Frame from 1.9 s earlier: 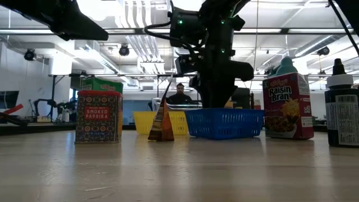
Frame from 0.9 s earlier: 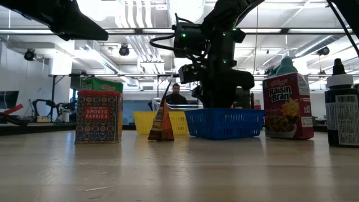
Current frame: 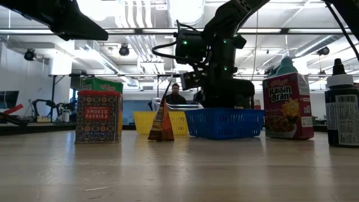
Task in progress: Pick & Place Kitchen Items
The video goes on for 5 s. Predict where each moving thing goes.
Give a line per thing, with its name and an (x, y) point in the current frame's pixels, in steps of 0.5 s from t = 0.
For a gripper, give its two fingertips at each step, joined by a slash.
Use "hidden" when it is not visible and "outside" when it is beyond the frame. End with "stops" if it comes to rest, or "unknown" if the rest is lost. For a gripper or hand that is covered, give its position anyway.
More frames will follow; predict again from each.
red dropper bottle with white cap: hidden hidden (207, 90) (209, 74) (211, 46) (214, 19) (239, 21) (269, 30) (300, 39) (328, 75) (341, 104)
black squeeze bottle with white label: (342, 108) (342, 108) (342, 108) (342, 108) (342, 108) (342, 108) (342, 108) (342, 108) (342, 108) (347, 108) (354, 108)
robot's right gripper: (213, 133)/(211, 133) (212, 129)/(209, 128) (206, 102)/(204, 102) (206, 77)/(204, 78) (203, 54)/(201, 56) (212, 18)/(209, 22) (231, 6)/(226, 12) (256, 20)/(248, 28) (294, 28)/(281, 38) (330, 72)/(313, 78) (345, 108)/(327, 112)

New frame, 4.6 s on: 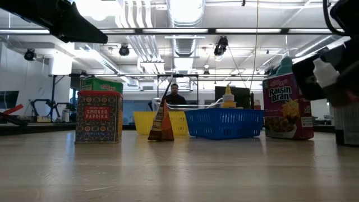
red dropper bottle with white cap: (334, 84) (343, 109) (330, 137) (325, 148) stops
yellow squeeze bottle: (228, 111) (228, 111) (228, 111) (228, 111) (228, 111) (228, 111) (230, 111) (232, 111) (235, 112) stops
black squeeze bottle with white label: (348, 108) (356, 108) stops
robot's right gripper: (333, 84)/(319, 87) (345, 109)/(327, 113) (341, 126)/(317, 128) (285, 82)/(270, 88) (219, 56)/(216, 61) (192, 104)/(191, 104) (192, 116)/(192, 116) (192, 117)/(192, 117) (192, 114)/(192, 114) (223, 106)/(223, 106) (222, 118)/(222, 118)

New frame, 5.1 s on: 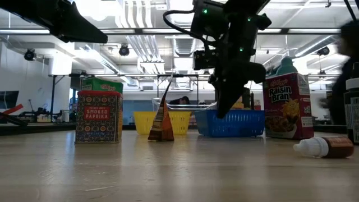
robot's right gripper: (219, 118)/(219, 118) (207, 115)/(207, 115) (239, 123)/(239, 123) (246, 129)/(246, 129) (235, 126)/(235, 126) (228, 125)/(228, 125) (233, 78)/(233, 78) (279, 18)/(279, 18) outside (344, 19)/(337, 28) (333, 4)/(325, 16)

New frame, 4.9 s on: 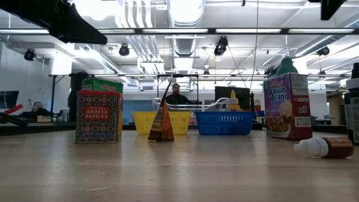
robot's left gripper: (106, 40)/(106, 38) (108, 34)/(106, 40) (108, 34)/(104, 35) (109, 32)/(107, 25) (112, 45)/(97, 33) (79, 30)/(36, 6) (5, 23)/outside outside outside outside outside
robot's right gripper: (335, 6)/(328, 18) (326, 6)/(321, 14) (311, 11)/(308, 15) (306, 13)/(304, 15) (302, 12)/(300, 16) (300, 13)/(298, 16) (299, 16)/(297, 18) (299, 22)/(297, 26) (299, 23)/(297, 25) (298, 22)/(296, 24) (295, 21)/(292, 24)

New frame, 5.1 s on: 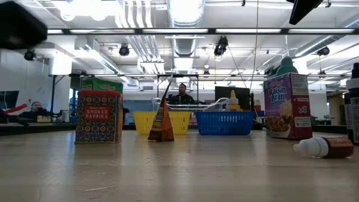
robot's right gripper: (294, 20)/(292, 24) (294, 23)/(293, 25) (294, 23)/(292, 26) (294, 23)/(292, 26) (293, 24)/(292, 25) (291, 23)/(289, 26) (290, 23)/(289, 26) (290, 23)/(289, 25) (290, 22)/(287, 25) (287, 23)/(286, 24) (286, 22)/(285, 24)

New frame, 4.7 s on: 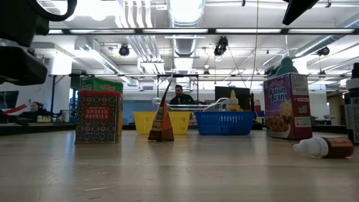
dark dropper bottle with white cap: hidden hidden hidden hidden (3, 141) (10, 142) (18, 144) (51, 144) (86, 143) (103, 143) (107, 143)
robot's left gripper: outside outside outside outside outside outside outside outside (71, 178)/(54, 182) (100, 134)/(92, 138) (87, 155)/(77, 160)
robot's right gripper: (286, 23)/(285, 24) (286, 22)/(285, 24) (286, 22)/(285, 24) (286, 22)/(285, 24) (286, 22)/(285, 24) (286, 22)/(285, 24) (287, 24)/(285, 25) (288, 28)/(287, 30) (290, 32)/(288, 34) (290, 33)/(289, 34) (291, 36)/(290, 38)

